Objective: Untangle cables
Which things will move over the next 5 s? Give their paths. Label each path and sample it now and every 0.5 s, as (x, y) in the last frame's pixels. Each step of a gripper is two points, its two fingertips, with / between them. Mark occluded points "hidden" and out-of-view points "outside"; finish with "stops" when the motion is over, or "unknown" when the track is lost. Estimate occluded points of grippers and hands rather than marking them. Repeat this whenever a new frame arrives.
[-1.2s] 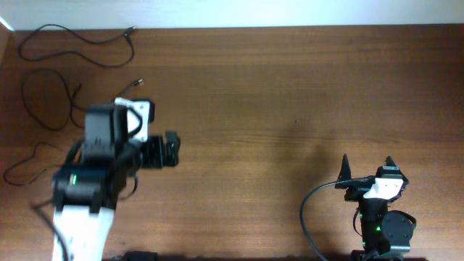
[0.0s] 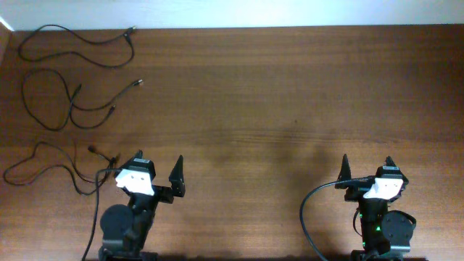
robot's left gripper: (140, 151)/(178, 155) (136, 152)/(175, 156) (121, 162)/(159, 156) stops

